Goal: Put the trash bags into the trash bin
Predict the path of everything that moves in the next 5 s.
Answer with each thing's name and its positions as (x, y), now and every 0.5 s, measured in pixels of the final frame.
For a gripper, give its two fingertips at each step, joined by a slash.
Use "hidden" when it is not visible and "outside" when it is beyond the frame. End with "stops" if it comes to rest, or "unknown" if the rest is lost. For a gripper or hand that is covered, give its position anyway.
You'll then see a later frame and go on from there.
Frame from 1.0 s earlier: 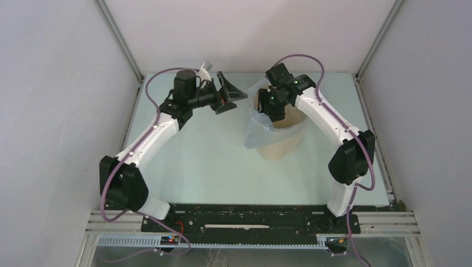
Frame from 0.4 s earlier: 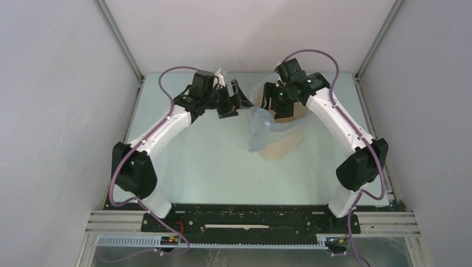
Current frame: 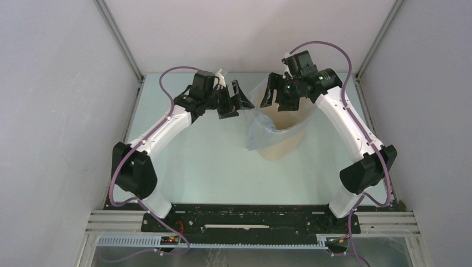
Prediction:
translucent blue trash bag: (278, 112) (278, 112) (278, 112) (281, 113) (287, 116) (289, 119) (289, 123) (290, 123) (292, 120) stops
beige trash bin: (281, 119) (281, 119) (281, 119) (283, 120) (285, 123) (285, 126) (285, 129) (286, 129) (288, 129) (288, 126) (288, 125)
robot's left gripper: (239, 114)/(253, 107) (237, 108)/(251, 102) (230, 93)/(238, 84) (250, 116)/(258, 107) (248, 137)/(257, 129) (243, 143)/(254, 137) (230, 133)/(238, 122) (237, 128)/(242, 114) (248, 136)/(255, 122) (250, 139)/(257, 127) (245, 137)/(257, 127)
robot's right gripper: (262, 106)/(278, 109) (282, 97)/(299, 103) (323, 131)/(332, 141) (307, 127)/(314, 136) (298, 117)/(304, 125) (313, 113)/(321, 121) (324, 132)/(334, 141) (309, 153)/(317, 162) (296, 151)/(303, 160) (296, 151)/(303, 160) (304, 149)/(313, 157)

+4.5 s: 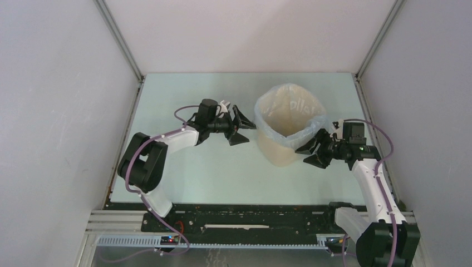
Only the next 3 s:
robot's left gripper: (250, 140)/(257, 128) (245, 137)/(256, 127) (230, 135)/(244, 128) (221, 143)/(235, 137) (218, 137)/(233, 131) (168, 91)/(184, 92) (109, 90)/(127, 89)
robot's right gripper: (297, 151)/(304, 159) (305, 149)/(314, 157) (315, 138)/(325, 145) (305, 138)/(314, 146) (316, 137)/(330, 146) (333, 137)/(352, 140) (341, 138)/(360, 135)

